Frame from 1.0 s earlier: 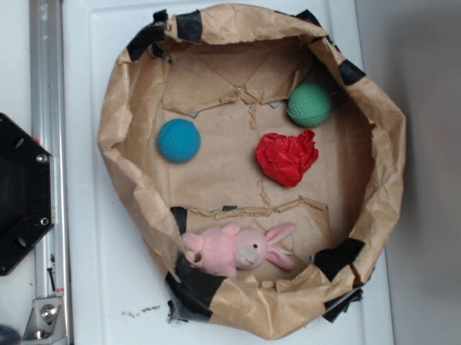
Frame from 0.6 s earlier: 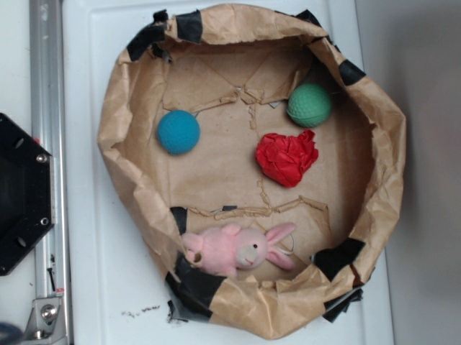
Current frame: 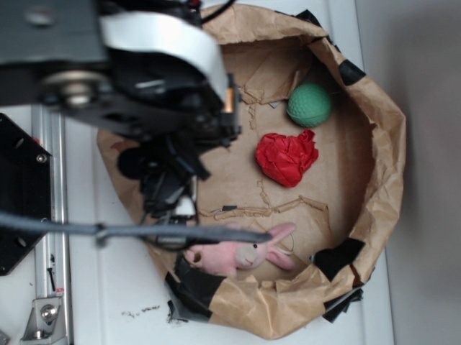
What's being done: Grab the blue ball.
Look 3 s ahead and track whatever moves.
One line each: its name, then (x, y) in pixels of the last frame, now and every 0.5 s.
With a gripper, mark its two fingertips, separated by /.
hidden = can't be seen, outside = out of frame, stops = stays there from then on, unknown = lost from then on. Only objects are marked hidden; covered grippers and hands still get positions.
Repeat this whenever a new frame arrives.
blue ball: hidden (171, 125) hidden hidden hidden hidden (192, 119)
robot's right gripper: (181, 96)/(178, 182) (206, 95)/(205, 162) (188, 108)/(184, 170) (184, 87)/(183, 146) (185, 86)/(186, 128) (182, 87)/(184, 121) (200, 91)/(209, 133)

